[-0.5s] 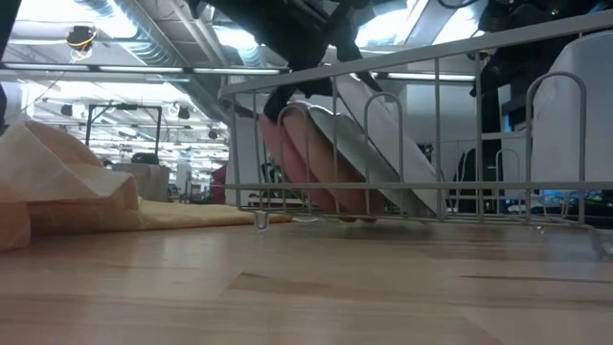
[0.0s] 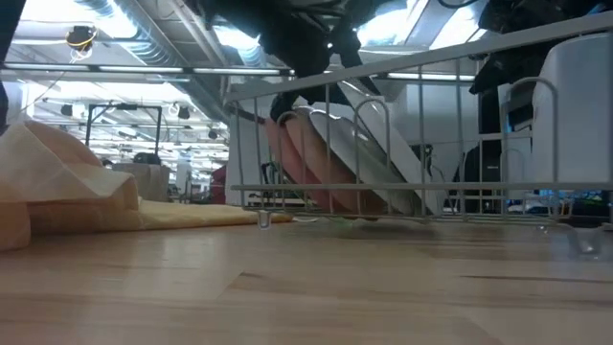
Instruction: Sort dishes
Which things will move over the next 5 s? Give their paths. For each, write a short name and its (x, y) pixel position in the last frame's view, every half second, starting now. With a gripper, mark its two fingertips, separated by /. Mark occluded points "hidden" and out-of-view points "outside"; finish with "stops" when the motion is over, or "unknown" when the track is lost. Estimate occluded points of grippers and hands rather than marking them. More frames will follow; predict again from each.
white plate: (391, 148) (390, 150) (389, 152) (392, 151) (391, 160) stops
robot's left gripper: (365, 104)/(375, 93) (366, 97)/(375, 86) (364, 97)/(374, 86) (352, 96)/(362, 86) (323, 85)/(332, 77) (246, 26)/(251, 21) (181, 99)/(184, 98) (151, 147)/(153, 147) (157, 144)/(159, 144) (157, 137)/(159, 136) (155, 92)/(157, 84)
robot's right gripper: (473, 83)/(469, 92) (473, 82)/(469, 92) (474, 83)/(470, 93) (475, 84)/(471, 94) (480, 70)/(475, 80) outside/(521, 17) (550, 9)/(532, 36) (496, 49)/(484, 69) (481, 97)/(473, 114) (478, 88)/(470, 105) (480, 91)/(471, 109)

